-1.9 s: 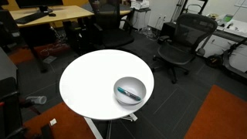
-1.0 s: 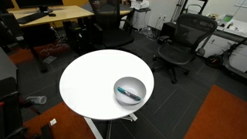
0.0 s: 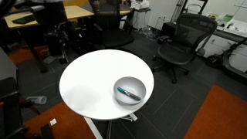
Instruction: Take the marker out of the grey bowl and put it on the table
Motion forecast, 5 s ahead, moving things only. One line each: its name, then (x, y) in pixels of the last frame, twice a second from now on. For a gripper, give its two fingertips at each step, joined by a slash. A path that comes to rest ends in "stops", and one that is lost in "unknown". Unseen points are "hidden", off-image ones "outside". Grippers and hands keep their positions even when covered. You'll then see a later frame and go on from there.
gripper: (66, 62)/(68, 50) (89, 68)/(95, 55) (105, 72)/(115, 59) (114, 75)/(124, 63) (116, 80)/(126, 69) (116, 82)/(126, 70) (117, 87)/(128, 75) (122, 92)/(132, 80) (126, 92)/(131, 85) (127, 93)/(132, 85) (127, 95)/(133, 87)

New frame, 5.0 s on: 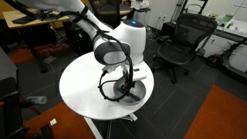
teal marker: (129, 94) (130, 93) (132, 91) (134, 87) (136, 80) (136, 72) (126, 60) (116, 53) (108, 50) (102, 53) (100, 60)
gripper: (127, 95)/(133, 87) (130, 96)/(133, 91) (132, 95)/(133, 93) (135, 93)/(136, 90) (141, 89)/(142, 86) (137, 76)/(139, 74) (128, 65)/(129, 63) (118, 56)/(119, 54) (108, 53)/(110, 52) (102, 57)/(104, 56) (101, 63)/(103, 61)

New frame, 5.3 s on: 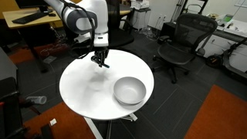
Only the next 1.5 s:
teal marker: (100, 63) (99, 69) (98, 75) (101, 72)
gripper: (101, 66)/(103, 65) (101, 70)/(103, 68) (100, 71)/(107, 65) (99, 67)/(108, 59)

